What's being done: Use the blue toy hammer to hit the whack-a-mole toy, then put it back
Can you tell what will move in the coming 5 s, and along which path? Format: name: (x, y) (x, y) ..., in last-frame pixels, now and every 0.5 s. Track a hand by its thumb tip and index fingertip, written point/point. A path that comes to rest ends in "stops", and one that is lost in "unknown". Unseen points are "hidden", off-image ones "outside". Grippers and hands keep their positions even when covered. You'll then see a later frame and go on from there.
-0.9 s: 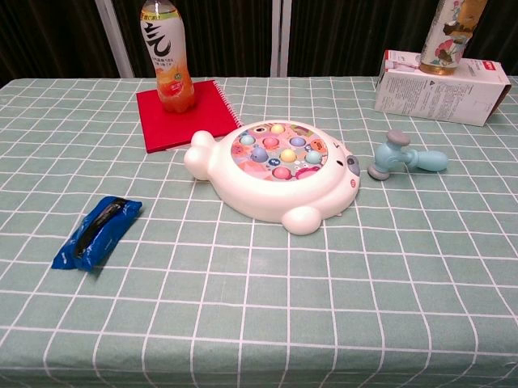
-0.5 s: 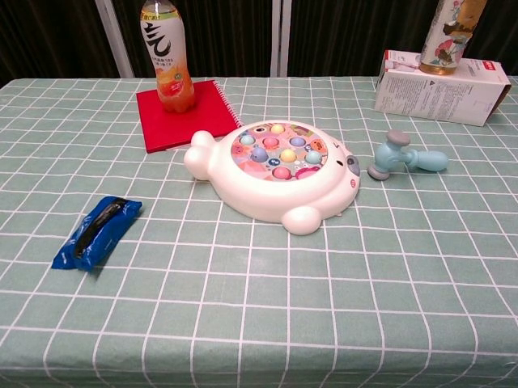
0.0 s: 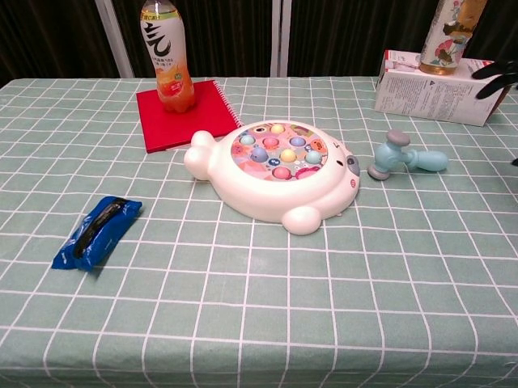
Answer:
blue toy hammer: (405, 157) (405, 157) (405, 157) (405, 157) (405, 155) (406, 135) (385, 120) (346, 131) (338, 120) (321, 107) (303, 105)
black and silver robot hand: (512, 162)/(473, 76) (441, 163)/(417, 117) (408, 164)/(393, 134) (402, 164)/(390, 135) (399, 162)/(389, 133) (398, 142)/(386, 111) (376, 129)/(359, 94) (337, 138)/(316, 103) (328, 127)/(309, 95) (310, 114)/(292, 82) (293, 114)/(275, 82)

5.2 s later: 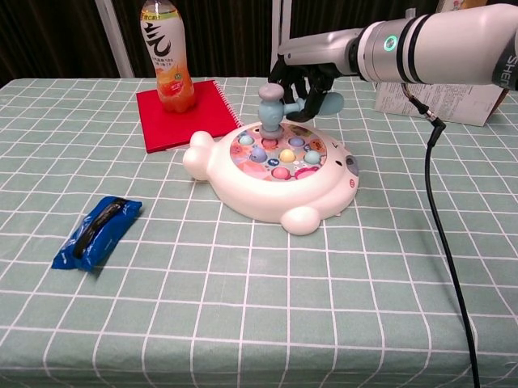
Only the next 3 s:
blue toy hammer: (297, 108) (276, 108) (296, 90) (417, 116) (408, 153) stops
black and silver robot hand: (287, 116)/(269, 84) (265, 116)/(247, 84) (286, 99)/(268, 67) (405, 123)/(393, 90) (403, 162)/(391, 132) (406, 168)/(386, 142) (435, 143)/(410, 83)

